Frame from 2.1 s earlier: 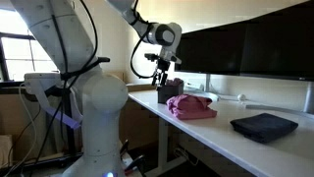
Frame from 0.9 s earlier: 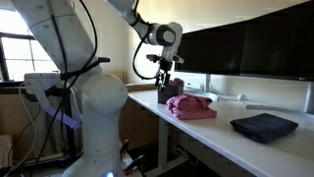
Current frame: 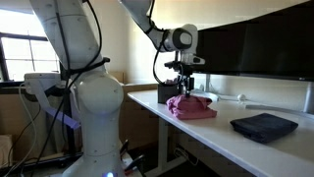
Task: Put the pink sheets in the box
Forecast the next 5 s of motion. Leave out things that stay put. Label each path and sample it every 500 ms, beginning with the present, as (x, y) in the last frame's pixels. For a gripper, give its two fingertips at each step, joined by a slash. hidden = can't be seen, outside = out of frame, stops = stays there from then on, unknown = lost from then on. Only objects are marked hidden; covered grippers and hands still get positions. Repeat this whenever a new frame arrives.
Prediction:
pink sheet: (190, 107) (190, 107) (190, 108) (190, 108) (187, 103) (181, 95) (178, 86) (179, 75) (179, 64) (178, 59) (176, 63)
gripper: (187, 98)/(180, 94) (197, 97)/(188, 95) (195, 110)/(187, 106) (191, 113)/(186, 111) (188, 109)/(186, 108) (181, 99)/(180, 99) (173, 82)/(173, 82) (174, 65)/(173, 65) (178, 50)/(177, 50) (174, 44)/(173, 44) (175, 52)/(175, 52)

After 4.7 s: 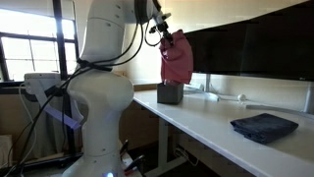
pink sheet: (177, 58) (175, 65) (167, 70) (162, 73) (166, 75) (169, 78) (173, 75) (178, 72) (183, 69) (184, 79) (183, 86)
dark grey box: (170, 93) (170, 93) (170, 93) (172, 93) (177, 94) (181, 94) (183, 94) stops
gripper: (173, 46)/(173, 46) (174, 55)/(174, 55) (166, 66)/(166, 65) (159, 72)/(159, 72) (158, 75)/(158, 74) (168, 77)/(169, 76) (173, 75)/(174, 75) (178, 64)/(178, 63) (183, 65)/(183, 65) (184, 79)/(185, 78) (182, 91)/(183, 90)

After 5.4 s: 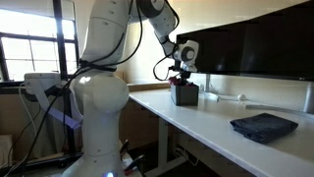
pink sheet: (183, 88) (180, 87) (175, 86) (170, 85) stops
dark grey box: (184, 94) (181, 94) (176, 93) (171, 92) stops
gripper: (180, 94)/(180, 94) (177, 94)/(178, 94) (170, 93)/(173, 92) (167, 89)/(170, 87) (170, 85)/(171, 82) (169, 75)/(169, 73) (161, 71)/(161, 69) (159, 73)/(159, 71) (157, 77)/(158, 75) (160, 81)/(160, 80) (163, 82)/(163, 82)

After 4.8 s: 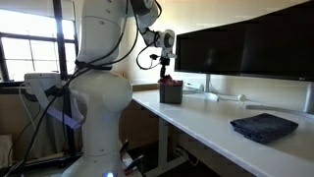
pink sheet: (170, 85) (173, 85) (176, 85) (180, 85) (182, 87) (182, 88) (182, 88) (181, 86) (179, 85) stops
dark grey box: (171, 92) (174, 93) (177, 93) (181, 93) (183, 93) (183, 93) (184, 93) (182, 93) stops
gripper: (162, 82)/(162, 82) (164, 83)/(164, 83) (169, 82)/(169, 82) (175, 77)/(175, 77) (178, 86)/(178, 86) (178, 90)/(178, 90) (177, 90)/(178, 90) (174, 88)/(177, 86) (169, 80)/(171, 77) (170, 73)/(171, 70) (170, 70)/(171, 67)

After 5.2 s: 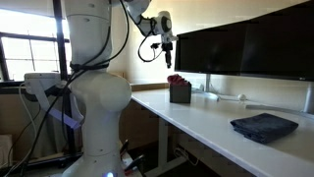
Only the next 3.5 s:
gripper: (169, 68)/(170, 66) (166, 67)/(169, 65) (167, 68)/(171, 66) (171, 69)/(177, 68) (179, 69)/(186, 68) (182, 70)/(190, 69) stops

